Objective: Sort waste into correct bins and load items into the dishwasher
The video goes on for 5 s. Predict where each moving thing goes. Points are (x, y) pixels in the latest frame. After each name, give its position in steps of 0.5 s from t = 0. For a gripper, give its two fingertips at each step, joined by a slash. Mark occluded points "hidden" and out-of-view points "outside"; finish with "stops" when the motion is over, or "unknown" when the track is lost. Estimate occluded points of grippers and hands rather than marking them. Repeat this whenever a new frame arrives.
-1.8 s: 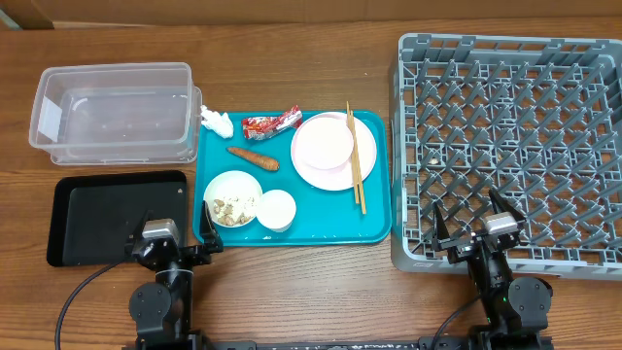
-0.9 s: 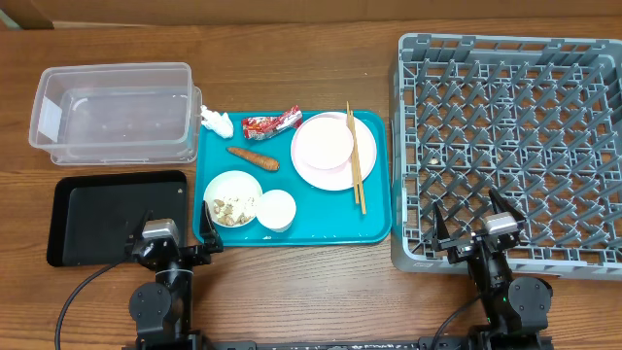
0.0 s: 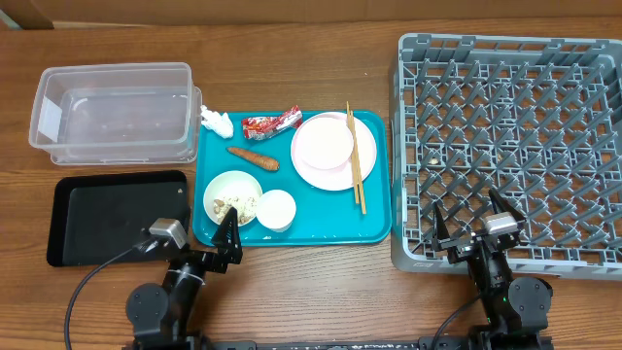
left gripper: (188, 206)/(233, 208) (195, 135)/(228, 141) (214, 106)/(242, 114) (229, 123)/(255, 133) (218, 119)/(235, 133) (220, 121)/(231, 130) (221, 124)/(229, 130) (222, 121)/(228, 127) (214, 99)/(222, 104) (157, 106)/(165, 111) (101, 113)/(108, 117)

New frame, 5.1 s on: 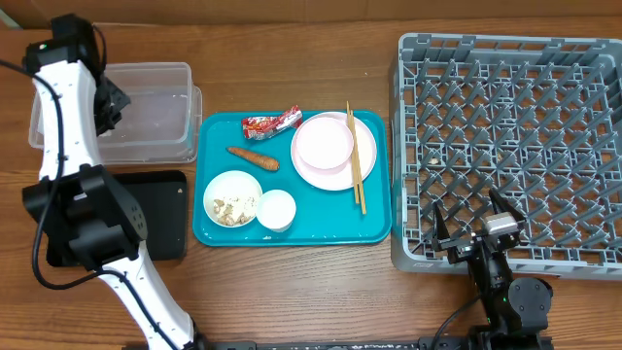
left gripper: (89, 115)/(97, 119) (156, 100)/(177, 105) (222, 85)/(257, 92) (288, 95)/(325, 108) (253, 105)/(287, 113) (250, 126)/(280, 135) (255, 125)/(277, 133) (260, 124)/(274, 130) (263, 123)/(272, 128) (261, 121)/(270, 125) (214, 80)/(224, 82)

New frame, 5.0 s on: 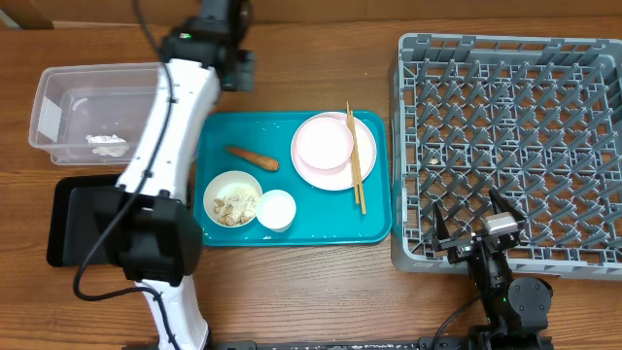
orange carrot: (255, 157) (255, 157) (255, 157) (255, 157) (255, 157) (255, 158) (254, 157) (243, 137) (197, 89) (152, 92) (155, 104)
left gripper: (214, 80)/(224, 82) (179, 86)/(206, 81) (143, 92)/(188, 80) (215, 118)/(259, 121) (258, 134)/(287, 153) (258, 149)/(273, 167) (261, 150)/(267, 161) (248, 125)/(255, 134) (193, 65)/(205, 67) (141, 68)/(158, 66) (137, 77)/(162, 70)

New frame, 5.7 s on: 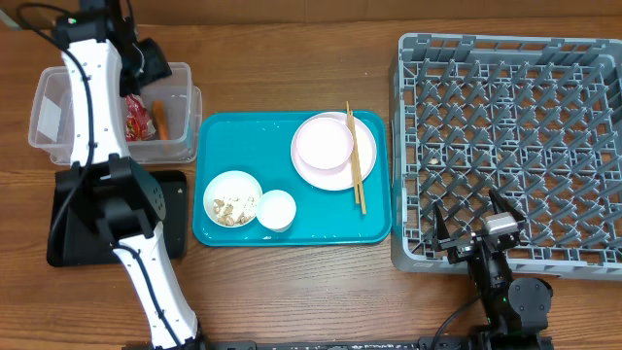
white bowl: (233, 198) (233, 198) (233, 198) (233, 198) (233, 198) (233, 195) (233, 192) (229, 188) (210, 180) (191, 172) (146, 188)
rice and peanut scraps: (234, 209) (234, 209) (234, 209) (234, 209) (234, 209) (235, 206) (235, 203) (231, 199) (212, 191) (192, 183) (144, 198)
left gripper: (131, 90)/(167, 76) (177, 93)/(217, 89) (205, 159)/(243, 155) (222, 185)/(251, 179) (236, 198)/(256, 190) (239, 195)/(255, 187) (241, 191)/(254, 184) (239, 187)/(250, 180) (221, 176)/(232, 171) (202, 166)/(214, 162) (152, 181)/(163, 175)

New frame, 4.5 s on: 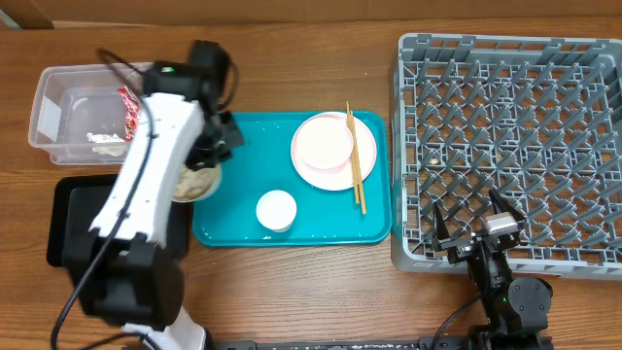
white bowl: (191, 172) (146, 188) (135, 200) (137, 208) (110, 200) (106, 197) (111, 196) (117, 197) (151, 179) (202, 156) (242, 162)
rice and peanut scraps: (192, 183) (144, 198) (132, 213) (133, 226) (119, 239) (117, 239) (118, 238) (119, 238) (115, 237) (110, 234) (110, 234)
left gripper: (202, 166)/(214, 162) (152, 181)/(163, 175) (137, 193)/(146, 187) (139, 201)/(144, 196) (107, 200)/(111, 193) (103, 198)/(107, 192) (108, 198)/(112, 191) (113, 197)/(117, 191) (150, 179)/(158, 171) (210, 157)/(221, 150) (260, 173)/(270, 170)

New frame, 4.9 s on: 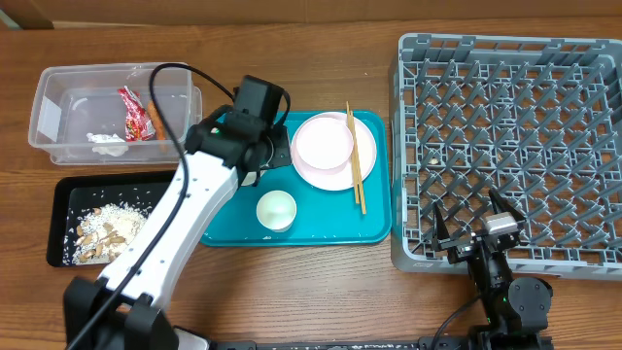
white bowl: (241, 159) (247, 172) stops
pair of wooden chopsticks: (356, 157) (356, 157) (356, 157) (356, 157) (356, 157) (356, 157) (356, 157) (356, 157) (360, 157) (372, 159) (378, 160)
left gripper: (259, 171)/(269, 168) (264, 181)/(275, 178) (264, 179)/(276, 176) (262, 147)/(298, 142) (267, 164)/(317, 159) (276, 170)/(336, 165) (275, 162)/(338, 157) (286, 156)/(328, 149) (294, 154)/(314, 148) (290, 145)/(302, 141) (290, 140)/(301, 135)
right gripper: (435, 204)/(491, 191) (435, 204)/(491, 191) (435, 204)/(491, 191) (435, 204)/(491, 191) (435, 204)/(491, 191) (435, 202)/(492, 189) (445, 212)/(499, 195) (451, 234)/(456, 199) (451, 234)/(438, 199) (448, 226)/(437, 195) (451, 217)/(439, 186)

